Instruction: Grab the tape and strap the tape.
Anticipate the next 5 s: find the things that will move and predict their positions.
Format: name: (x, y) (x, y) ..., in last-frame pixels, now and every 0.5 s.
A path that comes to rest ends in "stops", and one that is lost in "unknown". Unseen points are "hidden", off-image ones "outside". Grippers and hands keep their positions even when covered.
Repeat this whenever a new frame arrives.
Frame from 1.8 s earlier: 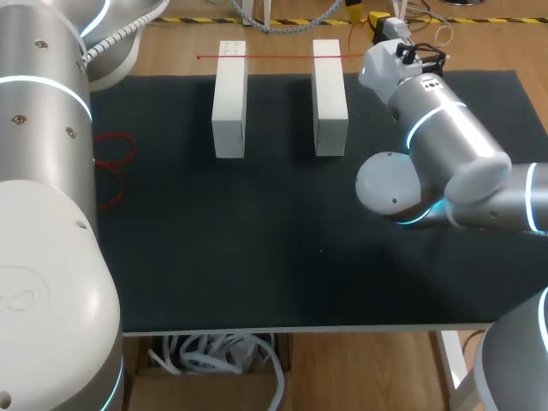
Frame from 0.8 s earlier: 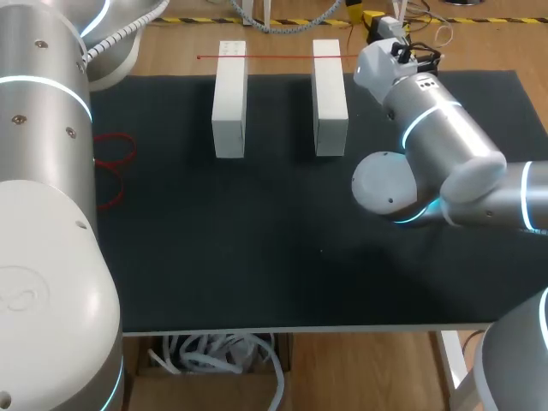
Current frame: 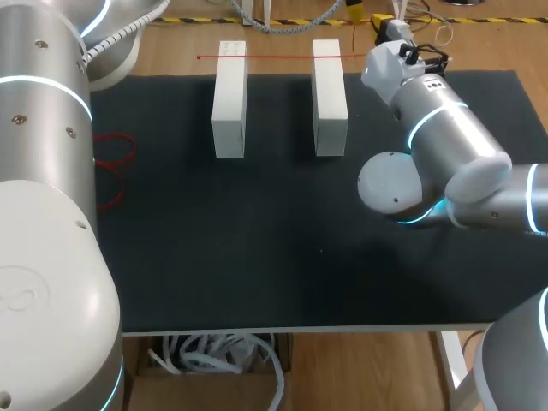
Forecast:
red zip tie: (377, 47) (379, 48) (382, 49) (383, 51) (384, 53) (383, 57) (381, 59) (379, 60) stops
robot's right gripper: (377, 21) (382, 24) (390, 25) (395, 23) (394, 28) (394, 38) (387, 47) (386, 47) (385, 50) (381, 43) (384, 44)

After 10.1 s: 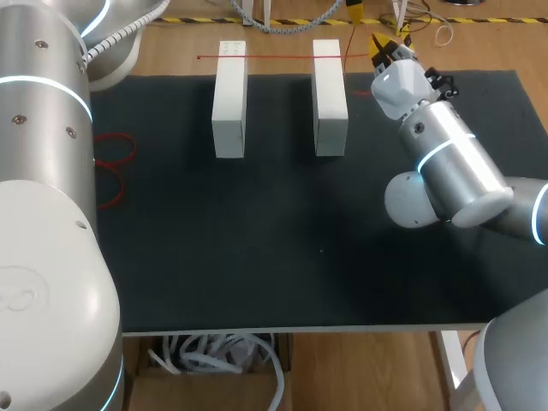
red zip tie: (372, 59) (372, 59) (372, 59) (369, 62) (368, 63) (373, 61) (378, 59) (382, 54) (384, 49) stops
robot's right gripper: (377, 40) (375, 41) (377, 39) (377, 50) (382, 55) (379, 60) (389, 42) (392, 29) (395, 22) (396, 17) (400, 19)

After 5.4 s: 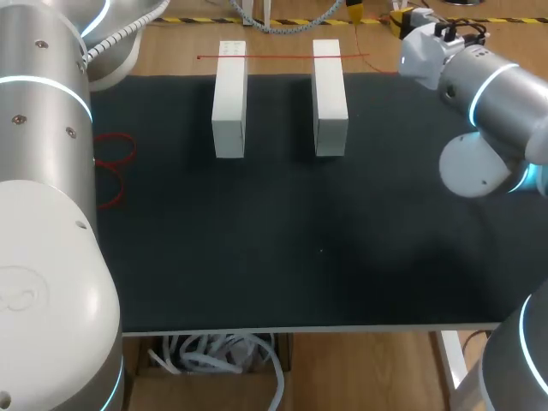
robot's right gripper: (396, 18) (394, 17) (393, 17) (391, 18) (388, 18) (383, 18) (376, 19) (372, 18) (375, 18) (379, 17) (389, 34)

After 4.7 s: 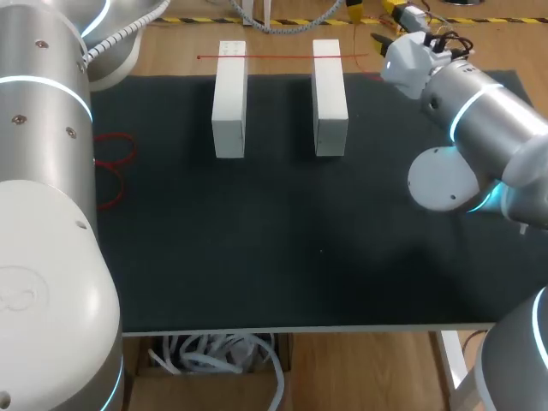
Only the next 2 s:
red zip tie: (380, 48) (380, 48) (380, 48) (380, 48) (329, 46)
robot's left gripper: (357, 15) (357, 15) (357, 15) (357, 15) (326, 18)
robot's right gripper: (382, 21) (417, 25) (450, 5) stops

